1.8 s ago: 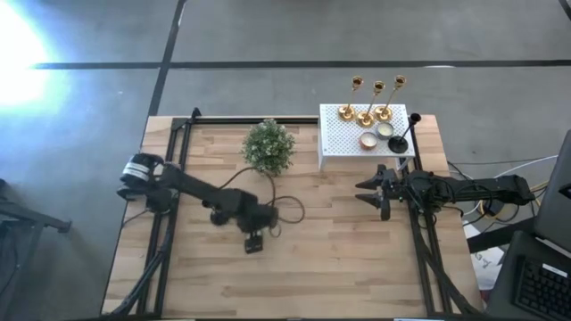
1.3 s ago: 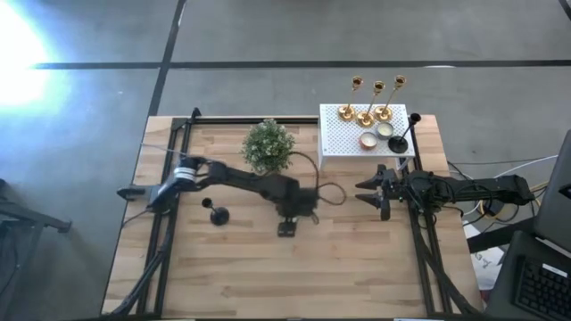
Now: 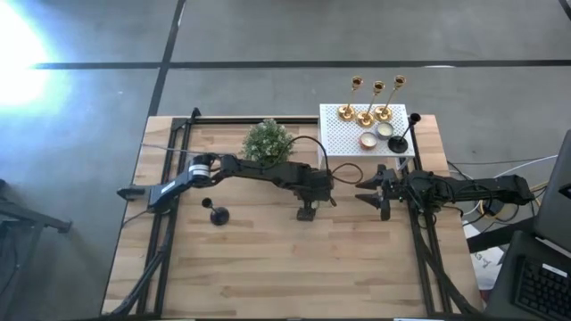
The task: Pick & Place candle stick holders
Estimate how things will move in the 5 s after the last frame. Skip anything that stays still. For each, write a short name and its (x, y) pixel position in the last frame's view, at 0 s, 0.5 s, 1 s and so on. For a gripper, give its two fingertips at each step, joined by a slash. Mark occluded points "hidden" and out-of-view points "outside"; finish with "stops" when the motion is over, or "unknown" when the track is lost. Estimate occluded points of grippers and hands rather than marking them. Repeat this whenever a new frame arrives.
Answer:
robot's left gripper: (315, 191)/(313, 211) (314, 185)/(312, 208) (306, 185)/(298, 212) (249, 171)/(249, 198) (233, 162)/(239, 185) (220, 148)/(234, 166) (221, 152)/(234, 169) stops
robot's right gripper: (355, 195)/(355, 187) (355, 196)/(355, 187) (355, 196)/(355, 188) (356, 189)/(356, 179) (338, 189)/(339, 179) (326, 191)/(327, 181) (324, 191)/(325, 181) (324, 194)/(326, 184) (317, 197)/(319, 183) (309, 205)/(310, 185) (311, 206)/(313, 187)

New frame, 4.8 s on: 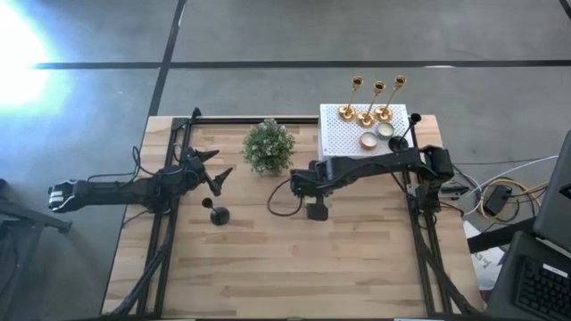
yellow candle in dark tin: (310, 202) (310, 202) (310, 202) (310, 202) (310, 202) (310, 201) (312, 196) (319, 178) (330, 157) (342, 135) (345, 129)
robot's right gripper: (310, 205)/(311, 186) (311, 205)/(313, 186) (310, 207)/(313, 188) (309, 209)/(313, 191) (309, 212)/(313, 193) (309, 210)/(312, 194) (309, 206)/(312, 192) (318, 188)/(324, 173) (330, 160)/(339, 149) (334, 149)/(345, 139) (338, 142)/(349, 133)

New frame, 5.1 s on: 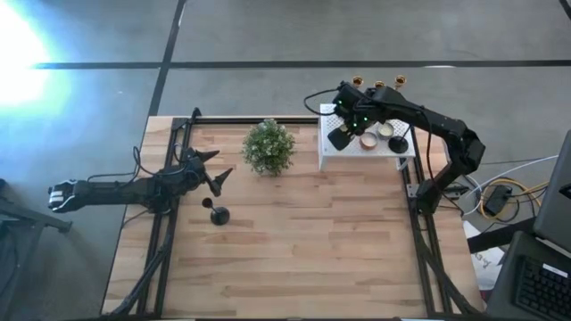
robot's right gripper: (339, 141)/(350, 132) (342, 138)/(354, 130) (343, 137)/(355, 129) (344, 136)/(357, 129) (343, 136)/(356, 129) (342, 137)/(357, 129) (342, 136)/(359, 128) (344, 134)/(361, 125) (344, 133)/(360, 124) (339, 146)/(353, 131) (338, 182)/(342, 170)

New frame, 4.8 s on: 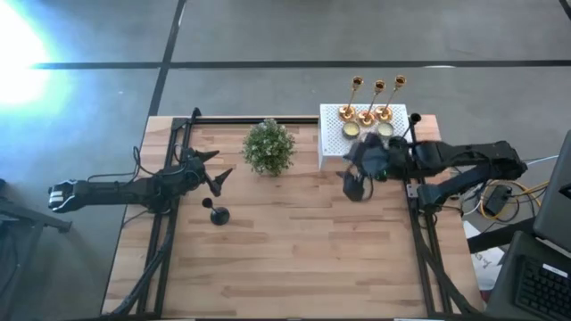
robot's left gripper: (220, 154)/(233, 171) (220, 154)/(233, 171) (219, 150)/(231, 169) (223, 154)/(234, 175) (222, 153)/(234, 173) (191, 107)/(211, 128) (185, 127)/(197, 147) (193, 170)/(202, 189) (189, 199)/(199, 218) (194, 208)/(203, 227) (198, 202)/(209, 218)
robot's right gripper: (336, 171)/(343, 157) (344, 185)/(348, 176) (344, 180)/(346, 174) stops

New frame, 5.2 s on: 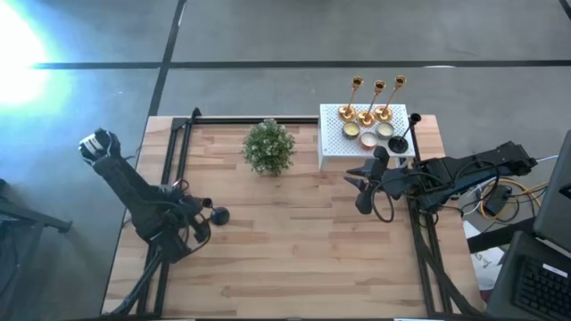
black candlestick holder: (216, 212) (216, 212) (216, 206) (237, 188) (270, 172) (300, 161) (319, 149) (327, 138) (333, 134) stops
robot's left gripper: (202, 200)/(214, 216) (211, 196)/(221, 210) (216, 201)/(217, 202) (235, 181)/(236, 182) (273, 162)/(273, 163) (307, 155)/(307, 156) (323, 143)/(323, 144) (333, 130)/(334, 131) (340, 125)/(340, 126) stops
robot's right gripper: (345, 177)/(347, 173) (345, 177)/(347, 173) (345, 177)/(347, 173) (345, 176)/(346, 173) (340, 175)/(342, 170) (338, 174)/(340, 168) (340, 173)/(342, 169) (365, 167)/(366, 164) (383, 163)/(383, 161) stops

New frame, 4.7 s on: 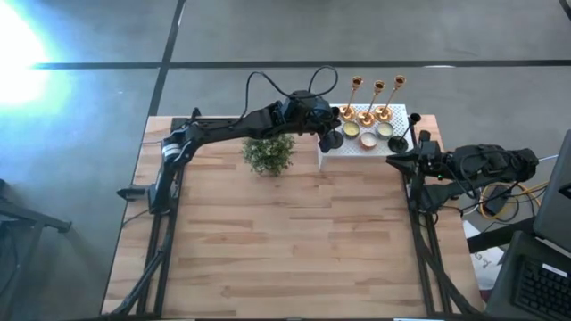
robot's left gripper: (338, 121)/(338, 122) (339, 127)/(340, 128) (339, 128)/(339, 128) (339, 128)/(340, 130) (339, 124)/(341, 130) (329, 116)/(334, 130) (278, 137)/(279, 142) (242, 187)/(242, 187) (236, 195)/(236, 195) (237, 197)/(237, 197) (237, 189)/(237, 189)
robot's right gripper: (386, 161)/(386, 159) (386, 161)/(386, 159) (386, 161)/(386, 159) (386, 161)/(386, 159) (386, 161)/(386, 159) (386, 161)/(386, 159) (400, 177)/(400, 175) (404, 196)/(403, 195) (392, 190)/(391, 188) (371, 193)/(371, 192) (368, 186)/(368, 186)

